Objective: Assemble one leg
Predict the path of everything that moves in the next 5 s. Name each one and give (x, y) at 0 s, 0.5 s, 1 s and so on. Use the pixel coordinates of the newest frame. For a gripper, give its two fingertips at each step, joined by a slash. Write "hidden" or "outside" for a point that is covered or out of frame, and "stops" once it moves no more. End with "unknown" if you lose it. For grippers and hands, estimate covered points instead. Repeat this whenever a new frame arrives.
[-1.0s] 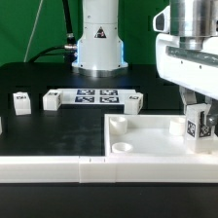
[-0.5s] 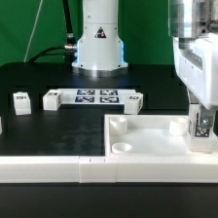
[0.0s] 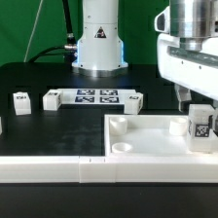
robot gripper: (185, 111)/(216, 133) (181, 115)/(216, 128) (177, 119)/(216, 123) (180, 120)/(216, 121) (184, 119)/(216, 123) (186, 117)/(212, 127) (195, 114)/(204, 128) (193, 111)/(208, 132) (184, 112)/(216, 132) (177, 116)/(216, 127) (175, 120)/(216, 123)

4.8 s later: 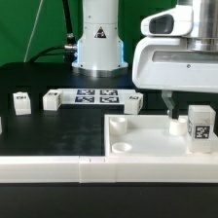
white table leg with tags: (201, 129) (201, 129) (198, 129) (198, 129) (198, 129) (199, 129) (199, 129) (199, 129) (199, 129) (199, 129) (195, 129)
white square tabletop: (158, 138) (158, 138) (157, 138) (157, 138) (157, 138) (157, 138) (157, 138) (157, 138) (157, 138) (157, 138) (154, 137)
robot gripper: (174, 119)/(216, 124) (176, 122)/(216, 121) (182, 120)/(216, 123) (183, 119)/(213, 127) (191, 116)/(206, 128) (199, 114)/(201, 129) (190, 111)/(211, 134) (174, 116)/(216, 129) (175, 118)/(216, 124) (179, 119)/(216, 121) (176, 118)/(214, 123)

